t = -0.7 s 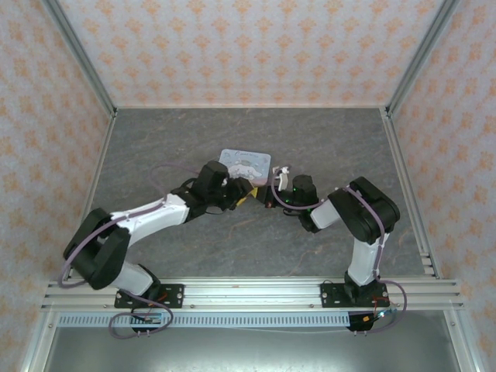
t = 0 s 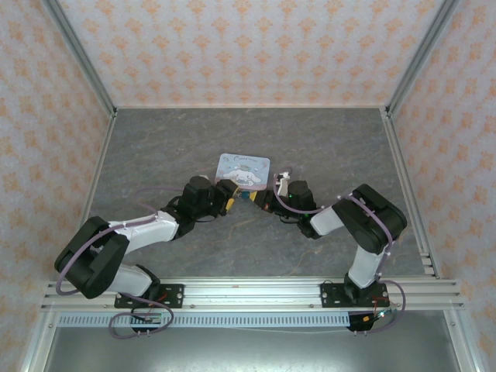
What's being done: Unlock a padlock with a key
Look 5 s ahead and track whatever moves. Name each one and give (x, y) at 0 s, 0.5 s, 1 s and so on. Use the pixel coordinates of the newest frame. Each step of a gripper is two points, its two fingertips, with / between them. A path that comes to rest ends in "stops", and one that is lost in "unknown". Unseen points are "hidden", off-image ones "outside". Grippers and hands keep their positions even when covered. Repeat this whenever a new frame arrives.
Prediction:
robot's left gripper: (234, 198)/(239, 186) (244, 205)/(248, 196) (245, 199)/(247, 192) (246, 195)/(247, 194) (247, 195)/(247, 194) (247, 196)/(247, 196) (247, 195)/(247, 195) (248, 196)/(248, 196) (247, 195)/(248, 195) (245, 199)/(247, 193) (224, 197)/(231, 183)
robot's right gripper: (250, 197)/(250, 197) (251, 198)/(251, 198) (251, 199)/(251, 199) (251, 200)/(252, 200) (263, 198)/(269, 193) (261, 210)/(264, 200) (256, 204)/(258, 197) (253, 204)/(255, 198) (252, 200)/(252, 200) stops

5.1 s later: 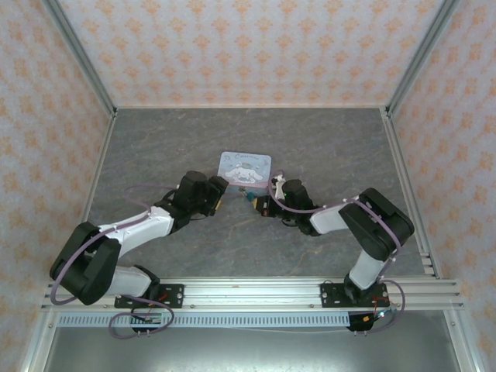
small teal padlock: (249, 195) (250, 199) (246, 192) (246, 193) (246, 193) (246, 194) (247, 195) (260, 188) (271, 209) (275, 225) (276, 225)
small silver key: (253, 201) (252, 206) (243, 199) (243, 199) (243, 199) (243, 199) (244, 200) (257, 194) (268, 215) (273, 231) (274, 232)
robot's left gripper: (220, 198)/(228, 184) (206, 180)/(218, 164) (215, 181)/(227, 170) (215, 184)/(227, 173) (215, 184)/(227, 172) (215, 184)/(227, 172) (215, 184)/(227, 173) (211, 189)/(225, 176) (194, 178)/(215, 164) (186, 181)/(209, 167) (139, 184)/(168, 172)
robot's right gripper: (253, 204)/(253, 203) (256, 197)/(266, 195) (251, 178)/(261, 175) (251, 193)/(259, 190) (244, 189)/(251, 186) (245, 189)/(248, 188) (250, 189)/(250, 189) (263, 181)/(263, 181) (276, 206)/(276, 206) (277, 206)/(287, 203) (322, 179)/(350, 177)

